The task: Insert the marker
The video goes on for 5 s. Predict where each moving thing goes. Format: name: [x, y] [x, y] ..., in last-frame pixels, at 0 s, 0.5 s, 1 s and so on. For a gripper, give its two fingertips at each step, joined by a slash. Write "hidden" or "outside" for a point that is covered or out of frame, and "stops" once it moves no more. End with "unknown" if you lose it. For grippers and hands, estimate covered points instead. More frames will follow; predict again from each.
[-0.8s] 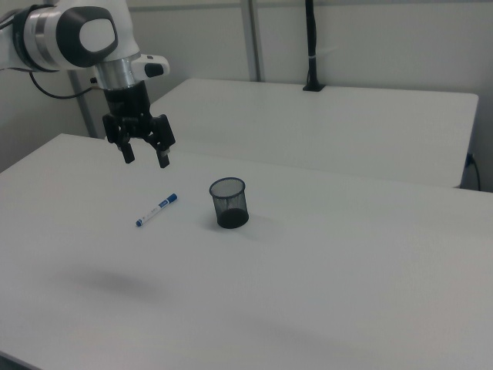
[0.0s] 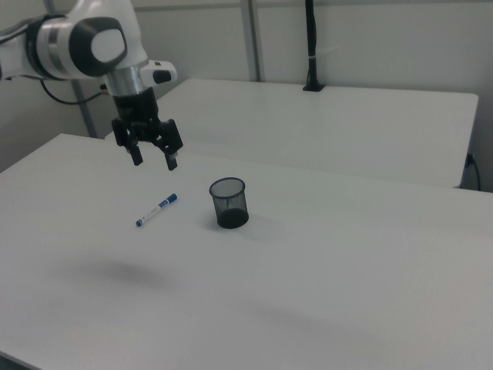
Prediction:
blue and white marker: [156, 210] [156, 210] [156, 210] [157, 210] [159, 210] [169, 191] [187, 157] [214, 161] [236, 166] [234, 178] [232, 191]
gripper: [172, 167]/[140, 163] [181, 175]/[151, 171] [177, 182]/[153, 174] [177, 192]/[157, 184] [175, 206]/[165, 202] [178, 196]/[174, 194] [201, 146]/[198, 145] [238, 153]/[235, 152] [251, 156]/[247, 155] [250, 164]/[246, 162] [252, 162]/[233, 153]

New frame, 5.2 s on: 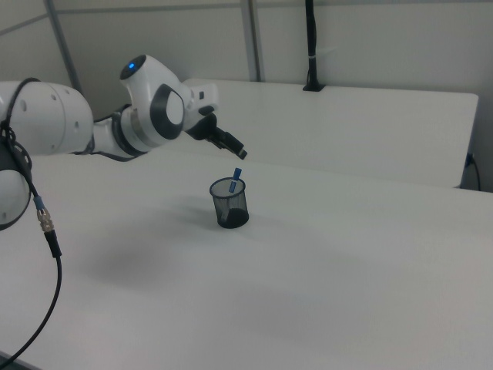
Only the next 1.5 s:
gripper: [243, 156]/[223, 146] [199, 146]/[177, 139] [176, 148]/[145, 146] [170, 150]/[139, 144]

